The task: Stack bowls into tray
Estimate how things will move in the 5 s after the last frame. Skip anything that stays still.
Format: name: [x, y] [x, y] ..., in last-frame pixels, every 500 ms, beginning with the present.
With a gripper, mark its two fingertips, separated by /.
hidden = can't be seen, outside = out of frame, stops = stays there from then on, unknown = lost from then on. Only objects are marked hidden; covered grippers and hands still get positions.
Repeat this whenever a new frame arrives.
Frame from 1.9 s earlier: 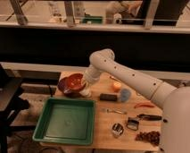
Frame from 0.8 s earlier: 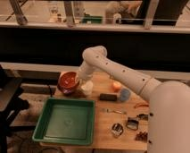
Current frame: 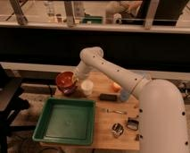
red bowl: [66, 80] [64, 80] [64, 81] [65, 83] [67, 85] [68, 87] stops
robot's right gripper: [74, 84]/[73, 84] [72, 84]/[71, 84] [73, 85]/[69, 83] [78, 88]/[64, 80] [79, 88]/[63, 80] [78, 89]/[62, 80] [77, 89]/[60, 80] [76, 92]/[60, 83] [76, 94]/[60, 85] stops

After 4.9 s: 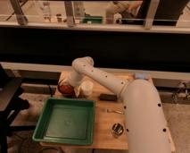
red bowl: [67, 87] [67, 87] [67, 87] [65, 85] [61, 88] [61, 86] [61, 83] [60, 79] [58, 74] [59, 74] [63, 77]
dark purple bowl: [67, 88] [67, 88] [67, 88] [65, 86] [61, 89] [61, 87] [61, 84] [60, 80] [58, 75] [59, 75] [62, 79]
robot's right gripper: [76, 95]/[60, 86] [77, 94]/[61, 86] [77, 95]/[62, 87] [73, 93]/[67, 91] [70, 92]/[69, 92] [70, 90]/[69, 90] [70, 87]/[69, 87] [69, 83]/[68, 82] [67, 78]/[66, 77] [68, 78]/[67, 78] [72, 83]/[71, 83]

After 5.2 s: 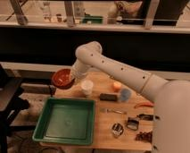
red bowl: [63, 78] [59, 76] [60, 81] [61, 86] [64, 93] [67, 99] [68, 104] [70, 106] [71, 108] [73, 111] [75, 113]
dark purple bowl: [63, 79] [59, 77] [60, 83] [61, 88] [64, 94] [67, 101] [68, 105] [69, 107] [71, 109] [73, 113] [75, 114]
robot's right gripper: [72, 83]/[71, 82] [70, 82]/[69, 81] [71, 87]/[69, 87] [72, 93]/[70, 92] [75, 101]/[74, 101] [76, 107]/[75, 106] [77, 110]/[76, 109] [80, 112]/[77, 110] [85, 117]/[72, 108] [87, 120]/[71, 108] [88, 120]/[71, 107]

